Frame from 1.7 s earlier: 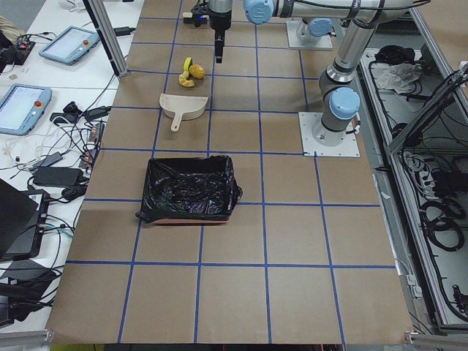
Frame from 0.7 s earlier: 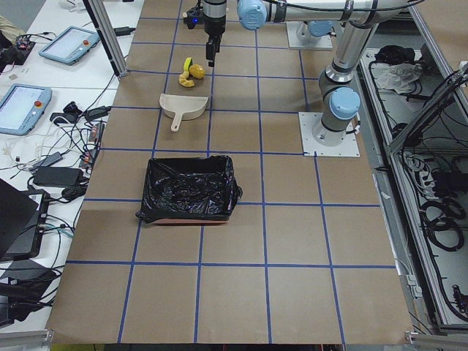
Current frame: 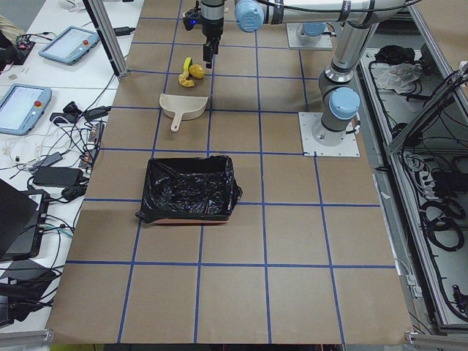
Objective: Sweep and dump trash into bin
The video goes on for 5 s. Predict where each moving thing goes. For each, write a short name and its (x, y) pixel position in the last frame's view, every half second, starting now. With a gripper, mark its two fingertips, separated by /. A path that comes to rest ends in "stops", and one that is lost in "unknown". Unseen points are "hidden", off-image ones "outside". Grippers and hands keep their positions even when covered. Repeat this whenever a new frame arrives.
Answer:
robot's left gripper: (209, 68)/(215, 55) (201, 80)/(213, 68) (184, 95)/(202, 87) (171, 103)/(192, 101) (171, 113)/(191, 113) (170, 125)/(190, 125) (170, 127)/(189, 127) (173, 128)/(186, 128) (176, 128)/(183, 128) (175, 124)/(182, 125) (176, 123)/(183, 123)
robot's right gripper: outside outside outside (217, 8)/outside (217, 14)/(217, 6) (219, 18)/(219, 10) (221, 19)/(221, 11) (220, 18)/(220, 12) (220, 17)/(220, 14) stops

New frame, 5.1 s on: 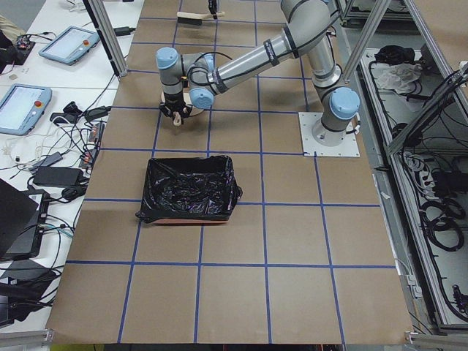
hand brush with black bristles: (195, 18) (195, 31) (197, 42) (200, 49) (202, 56) (201, 66) (200, 73) stops
robot's right gripper: (216, 19)/(216, 17) (214, 32)/(215, 29) (218, 45)/(219, 42) (223, 54)/(224, 51) (225, 59)/(226, 57) (223, 66)/(225, 63) (221, 76)/(222, 73) (218, 83)/(220, 80) (217, 89)/(218, 86) stops

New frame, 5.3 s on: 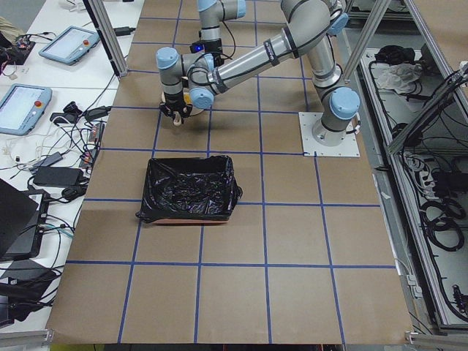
beige dustpan: (184, 103) (184, 103) (183, 102) (181, 101) (178, 99) (180, 107) (192, 138) (202, 163) (205, 176) (206, 185) (202, 188)
hand brush with black bristles: (200, 75) (200, 68) (198, 57) (193, 37) (191, 19) (194, 10) (196, 11) (197, 12) stops
yellow-brown potato: (192, 95) (192, 95) (191, 95) (189, 95) (186, 94) (187, 103) (199, 134) (207, 160) (209, 173) (209, 178) (208, 171)
curved croissant: (182, 99) (182, 99) (181, 98) (180, 98) (177, 97) (175, 97) hidden hidden hidden (194, 181) (187, 178)
yellow sponge: hidden hidden (185, 91) (185, 90) (183, 89) (180, 88) hidden hidden hidden (207, 167) hidden
robot's left gripper: (176, 123)/(183, 123) (176, 123)/(183, 123) (175, 122)/(182, 122) (173, 121)/(180, 121) (170, 123)/(178, 123) (170, 135)/(179, 135) (181, 171)/(190, 171) (186, 195)/(196, 196) (182, 209)/(192, 211) (177, 217)/(187, 220) (164, 204)/(173, 208)
robot's right gripper: (218, 87)/(220, 85) (219, 80)/(222, 79) (214, 69)/(217, 67) (212, 40)/(213, 38) (213, 17)/(214, 15) (216, 10)/(217, 8) (218, 11)/(218, 9) (216, 14)/(216, 11) stops

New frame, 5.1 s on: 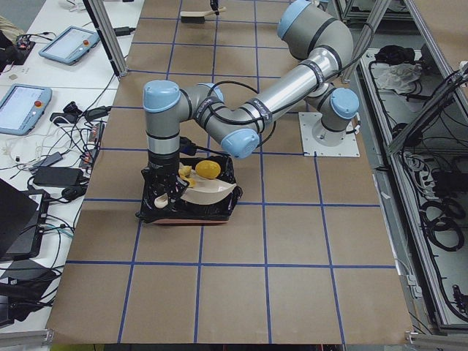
beige dustpan: (201, 189) (199, 191) (197, 188) (194, 184) (190, 155) (186, 123) (183, 105) (180, 103) (181, 105) (183, 108) (183, 109)
robot's left gripper: (162, 203)/(171, 207) (160, 202)/(168, 206) (156, 200)/(164, 205) (152, 193)/(161, 198) (151, 160)/(158, 165) (155, 130)/(163, 134) (164, 122)/(171, 123) (168, 124)/(175, 124) (172, 126)/(179, 126) (173, 126)/(182, 126) (168, 113)/(181, 114)
robot's right gripper: (218, 16)/(218, 13) (217, 16)/(218, 10) (217, 11)/(217, 1) outside outside outside outside outside stops

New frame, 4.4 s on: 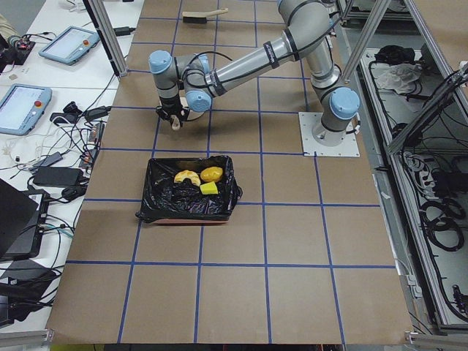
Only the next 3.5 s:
robot's left gripper: (174, 126)/(181, 126) (168, 115)/(181, 116) (173, 95)/(187, 95) (183, 83)/(197, 81) (188, 75)/(201, 70) (193, 65)/(204, 55) (199, 64)/(206, 50) (207, 66)/(209, 52)

